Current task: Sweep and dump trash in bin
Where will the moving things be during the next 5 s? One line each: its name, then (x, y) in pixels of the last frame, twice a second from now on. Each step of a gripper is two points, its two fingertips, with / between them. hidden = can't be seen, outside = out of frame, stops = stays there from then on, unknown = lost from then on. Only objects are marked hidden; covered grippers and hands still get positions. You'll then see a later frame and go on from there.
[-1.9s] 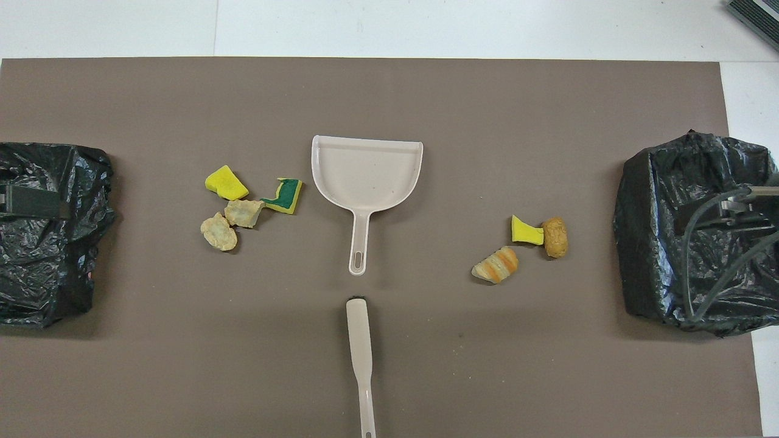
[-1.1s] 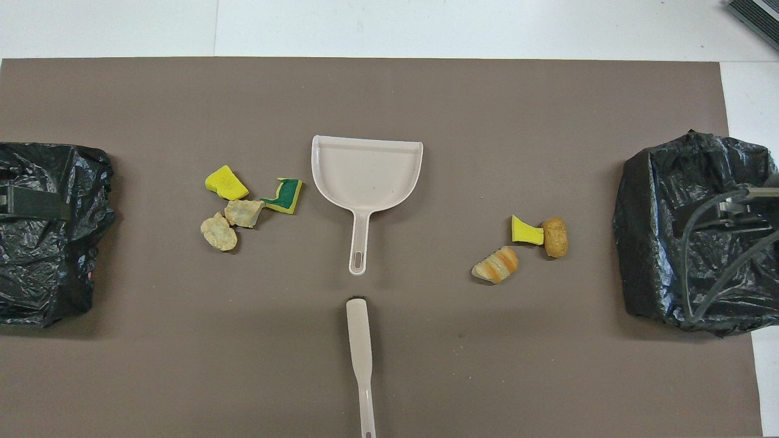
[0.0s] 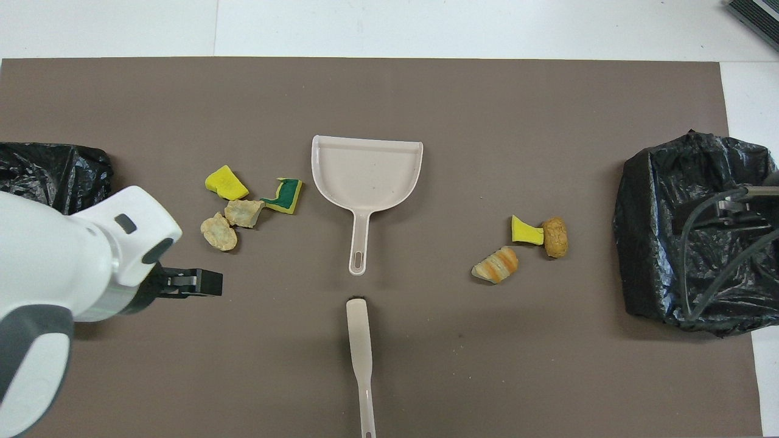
beige hand brush: (362, 367) (362, 367) (362, 367) (362, 367) (359, 368) (342, 370) (281, 357) (207, 322) (156, 267) (139, 234) (135, 221)
robot's left gripper: (209, 286)/(144, 287) (315, 328)/(257, 329) (377, 364)/(327, 364) (385, 379)/(338, 378) (380, 386)/(345, 385) (349, 401)/(336, 400) (300, 380)/(286, 378) (213, 348)/(198, 347) (156, 283)/(142, 284) (148, 252)/(134, 252) (138, 245)/(124, 245)
robot's right gripper: (745, 230)/(677, 227) (717, 223)/(651, 223) (660, 217)/(599, 223) (581, 209)/(524, 213) (540, 203)/(486, 204) (534, 202)/(481, 203) (499, 206)/(447, 207) (431, 223)/(380, 222) (390, 230)/(344, 227) (383, 236)/(344, 236) (372, 243)/(348, 244)

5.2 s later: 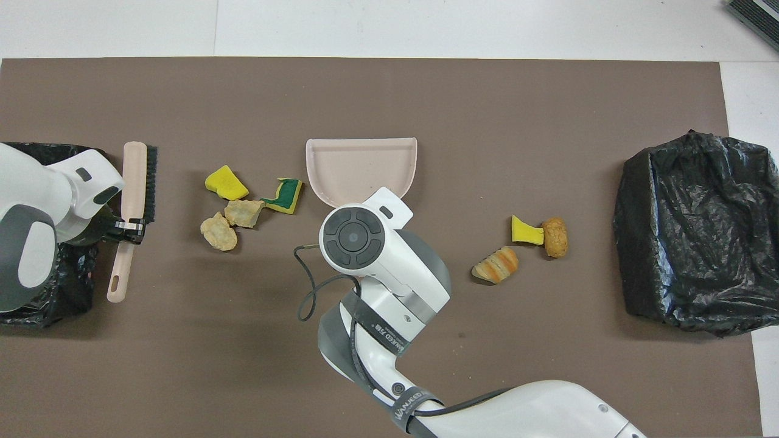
beige dustpan: (362, 187) (376, 178) (402, 187) (410, 208) (390, 215) (384, 214) (384, 215) (406, 221) (412, 223) (405, 223) (393, 221)
beige hand brush: (131, 215) (142, 217) (166, 234) (211, 248) (276, 267) (312, 275) (306, 258) (261, 213) (252, 200) (277, 210) (310, 231)
yellow sponge chunk with green backing: (225, 184) (225, 184) (227, 184) (241, 183) (280, 177) (282, 178) (282, 178) (282, 178) (285, 178) (305, 182) (339, 202)
notched green and yellow sponge piece: (284, 196) (284, 196) (285, 195) (297, 191) (321, 181) (321, 176) (316, 176) (316, 176) (317, 176) (329, 176) (354, 179)
angular pastry piece: (243, 213) (243, 213) (245, 212) (258, 209) (312, 203) (355, 189) (365, 189) (387, 194) (394, 196) (389, 195) (392, 200)
oval pastry piece: (219, 232) (219, 232) (222, 232) (241, 231) (307, 239) (344, 249) (356, 251) (382, 257) (390, 259) (382, 259) (368, 257)
robot's left gripper: (136, 238)/(121, 237) (146, 237)/(132, 236) (169, 254)/(156, 255) (218, 264)/(205, 265) (285, 283)/(272, 283) (324, 294)/(311, 294) (310, 274)/(297, 275) (242, 220)/(230, 218) (251, 219)/(239, 216) (277, 226)/(265, 224) (315, 247)/(304, 244)
robot's right gripper: (369, 244)/(354, 244) (407, 234)/(392, 240) (464, 220)/(454, 233) (479, 209)/(477, 224) (454, 212)/(453, 227) (446, 209)/(445, 224) (445, 210)/(444, 225) (474, 208)/(475, 223) (480, 209)/(481, 224) (475, 212)/(475, 227) (459, 215)/(459, 230)

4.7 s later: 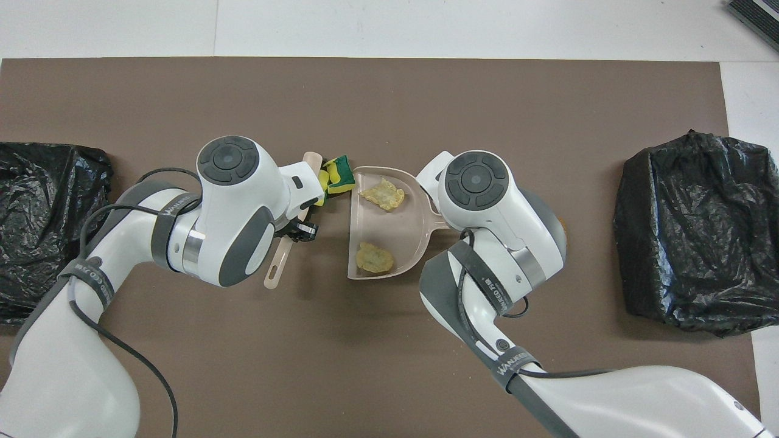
beige dustpan: (399, 223) (388, 220) (390, 216) (408, 208) (449, 199) (524, 190) (619, 193) (706, 213) (751, 230) (771, 246) (774, 254)
beige hand brush: (295, 218) (324, 243) (291, 250) (276, 271) (301, 299) (325, 314) (328, 317) stops
yellow sponge chunk with green backing: (321, 185) (354, 216) (361, 215) (380, 209) (420, 200) (492, 191) (583, 194) (667, 216) (722, 233) (757, 252) (765, 262)
notched green and yellow sponge piece: (338, 175) (367, 182) (363, 175) (376, 164) (416, 151) (491, 138) (582, 139) (665, 162) (719, 179) (757, 199) (771, 204)
angular pastry piece: (383, 195) (400, 206) (401, 202) (418, 194) (461, 184) (535, 174) (625, 176) (708, 195) (757, 210) (775, 225) (777, 232)
oval pastry piece: (375, 258) (363, 255) (366, 250) (383, 244) (423, 238) (494, 233) (586, 238) (671, 259) (724, 276) (759, 293) (773, 302)
robot's left gripper: (295, 234)/(284, 231) (324, 261)/(312, 258) (308, 268)/(295, 265) (269, 294)/(254, 295) (308, 318)/(294, 319) (335, 333)/(322, 334) (338, 331)/(326, 332) (340, 330)/(327, 332) (341, 329)/(329, 330) (342, 327)/(328, 329) (349, 298)/(303, 305)
robot's right gripper: (466, 213)/(466, 228) (456, 214)/(456, 229) (458, 209)/(458, 224) (471, 201)/(471, 216) (523, 194)/(523, 211) (612, 181)/(611, 200) (715, 187)/(715, 206) outside outside outside outside

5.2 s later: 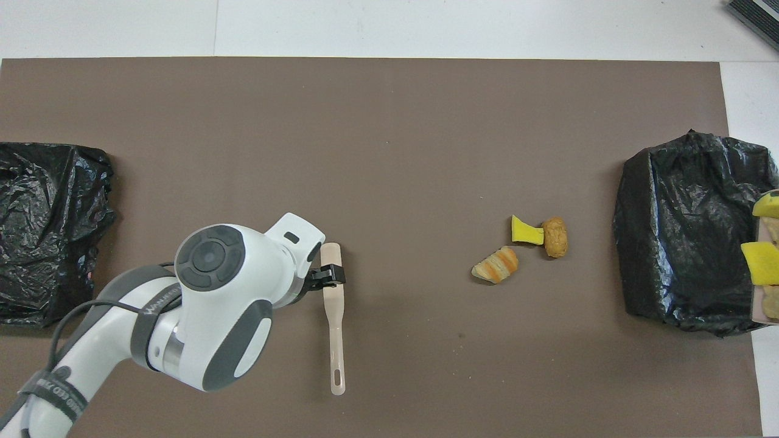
beige dustpan: (774, 255) (771, 242) (775, 238) (771, 241) (732, 216) (662, 174) (581, 158) (489, 153) (434, 158) (396, 167) (388, 172)
yellow sponge chunk with green backing: (764, 264) (707, 260) (712, 257) (711, 255) hidden (711, 255) hidden (711, 255) stops
notched green and yellow sponge piece: (773, 203) (758, 194) (722, 208) (722, 208) hidden (722, 208) hidden (722, 208) stops
angular pastry piece: (777, 232) (674, 230) (672, 230) (672, 230) hidden (672, 230) hidden (672, 230) stops
oval pastry piece: (775, 303) (680, 275) (680, 275) (680, 275) (680, 275) (680, 275) hidden (680, 275) stops
robot's left gripper: (331, 279)/(285, 290) (267, 263)/(218, 275) (202, 251)/(153, 261) (148, 231)/(96, 239) (94, 227)/(31, 235) (65, 232)/outside (68, 232)/outside (68, 232)/outside (72, 230)/(1, 237) stops
robot's right gripper: outside outside outside outside outside (745, 235)/(729, 247) (616, 235)/(597, 240) (500, 228)/(482, 229) (432, 226)/(416, 225) (394, 229)/(379, 228) (400, 230)/(366, 228)

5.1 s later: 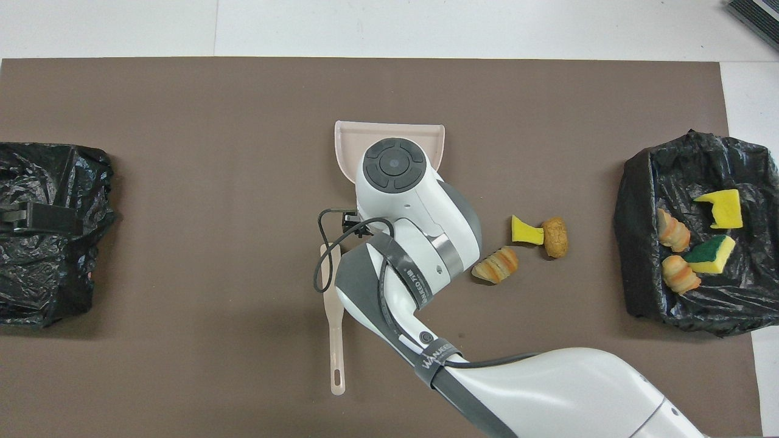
beige hand brush: (333, 315) (333, 315) (333, 315) (333, 315) (333, 315) (333, 315) (354, 318) (400, 328) (458, 313) (527, 283) (598, 257)
robot's left gripper: (74, 226)/(4, 233) (88, 211)/(19, 216) (149, 171)/(86, 180) (237, 148)/(183, 165) (261, 150)/(207, 166) (263, 151)/(210, 166) (263, 151)/(210, 166) (272, 153)/(219, 168) (309, 164)/(259, 177) (372, 181)/(326, 189) (402, 203)/(356, 207)
robot's right gripper: (404, 235)/(363, 233) (423, 278)/(371, 276) (401, 351)/(351, 352) (375, 377)/(328, 381) (357, 359)/(317, 361) (344, 346)/(317, 347) (346, 342)/(334, 343) (398, 358)/(385, 357) (461, 346)/(447, 345) (531, 307)/(517, 309) (614, 281)/(602, 286)

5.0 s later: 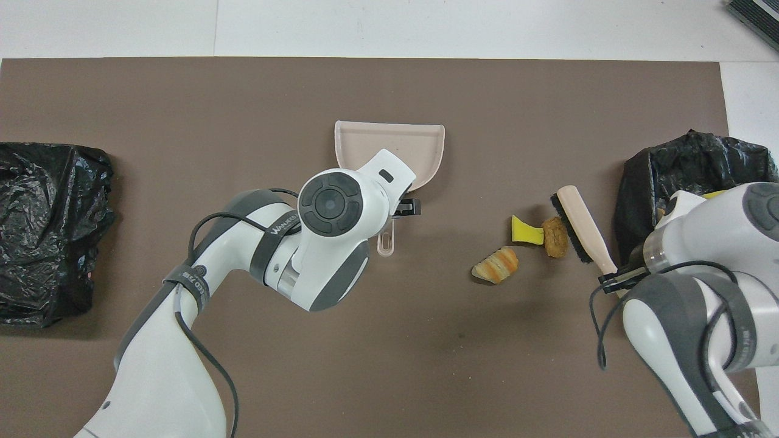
beige dustpan: (388, 173) (388, 173) (386, 174) (357, 178) (322, 180) (331, 225) (343, 243) (346, 246) stops
beige hand brush: (601, 255) (609, 257) (589, 268) (559, 272) (528, 278) (507, 287) (492, 285) (460, 284) (412, 284) (391, 292) (421, 299)
striped croissant piece: (495, 265) (495, 265) (495, 265) (490, 268) (480, 274) (469, 282) (464, 285) (443, 286) (412, 275) (408, 259) (408, 262)
small yellow sponge wedge: (526, 231) (526, 231) (523, 232) (499, 234) (474, 235) (462, 235) (452, 232) (430, 225) (392, 216) (357, 214) (359, 218)
brown bread nugget: (555, 237) (555, 237) (553, 237) (528, 240) (501, 243) (487, 247) (476, 246) (449, 243) (399, 245) (361, 254) (364, 258)
robot's left gripper: (403, 205)/(358, 209) (405, 218)/(368, 217) (383, 226)/(368, 224) (324, 223)/(310, 214) (260, 210)/(252, 195) (265, 246)/(262, 231) (279, 263)/(276, 248) stops
robot's right gripper: (617, 281)/(605, 285) (632, 282)/(620, 287) (608, 291)/(596, 295) (571, 298)/(559, 299) (536, 308)/(523, 308) (510, 317)/(498, 315) (493, 315)/(481, 312) (459, 317)/(447, 313) (411, 313)/(399, 311) (390, 327)/(376, 327) (445, 329)/(431, 330)

